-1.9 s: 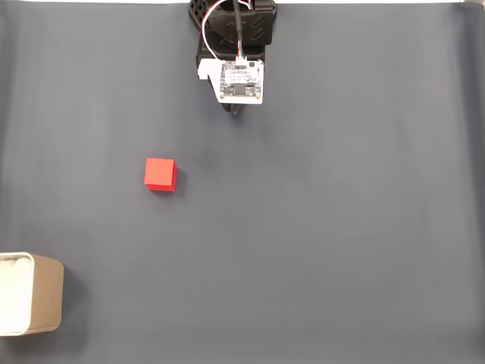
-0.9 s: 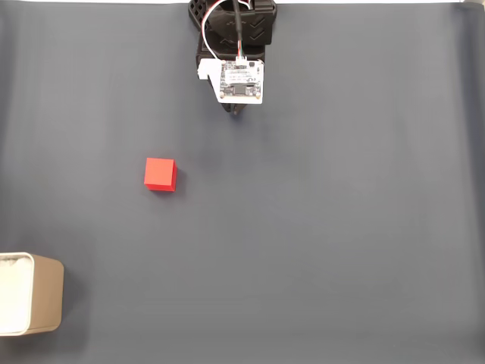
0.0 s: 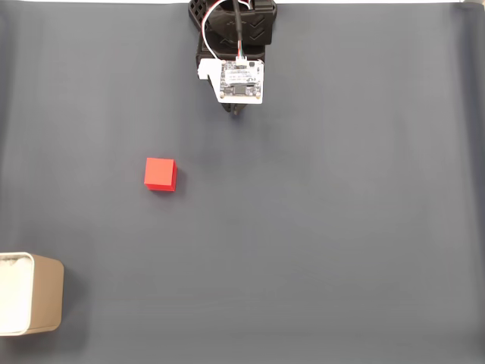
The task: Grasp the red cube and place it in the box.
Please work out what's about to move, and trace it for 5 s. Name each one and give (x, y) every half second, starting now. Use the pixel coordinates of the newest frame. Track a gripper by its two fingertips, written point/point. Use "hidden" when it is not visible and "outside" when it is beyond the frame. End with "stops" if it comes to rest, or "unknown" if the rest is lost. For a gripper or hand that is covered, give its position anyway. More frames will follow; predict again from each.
black robot gripper: (229, 111)/(236, 114) (229, 111)/(236, 114) (228, 116)/(235, 118) (229, 128)/(236, 130) (207, 127)/(216, 129) (172, 116)/(181, 120) (147, 115)/(165, 122) (133, 123)/(172, 136) (133, 139)/(186, 156) (136, 151)/(192, 168) (144, 154)/(200, 169)

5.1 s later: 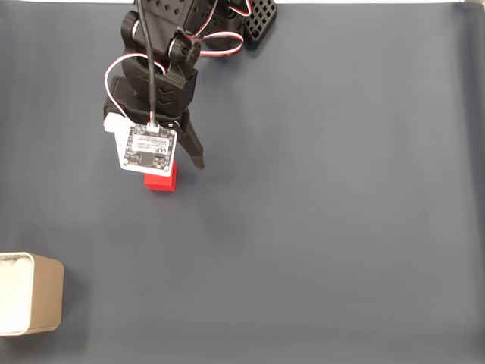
red cube: (161, 174) (161, 174) hidden hidden hidden hidden hidden hidden (115, 172) (53, 201) (28, 242)
black robot gripper: (146, 154)/(202, 168) (144, 166)/(203, 179) (147, 169)/(209, 181) (150, 172)/(215, 183) (152, 174)/(217, 185) (151, 175)/(175, 184) (155, 174)/(180, 181) (145, 169)/(175, 178) (98, 175)/(135, 191) (37, 204)/(75, 227) (19, 245)/(47, 268)

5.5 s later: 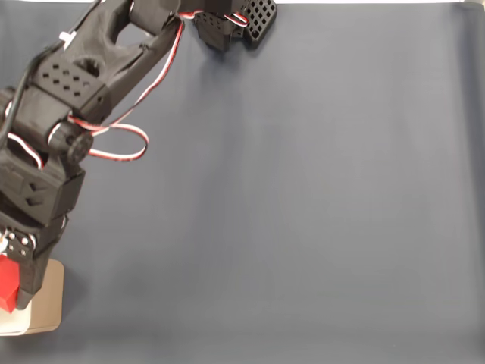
red cube: (2, 282) (0, 294) hidden hidden (14, 289) stops
black robot gripper: (0, 285)/(20, 309) (0, 297)/(7, 322) (0, 286)/(1, 311) (0, 283)/(20, 315) (0, 285)/(45, 326) (0, 287)/(43, 330) (0, 281)/(14, 302) (75, 252)/(81, 258) (173, 206)/(182, 210) (214, 168)/(223, 170) (221, 149)/(230, 151)

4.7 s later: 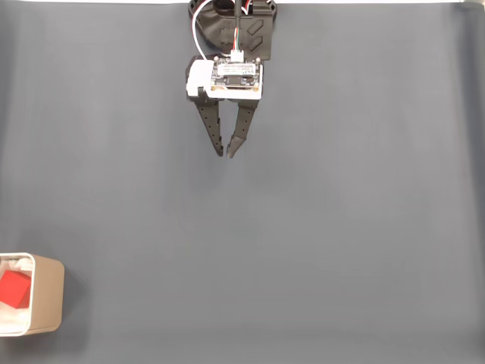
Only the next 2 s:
black robot gripper: (221, 156)/(229, 158) (222, 144)/(230, 146) (224, 120)/(231, 123) (225, 110)/(233, 113) (226, 111)/(233, 114)

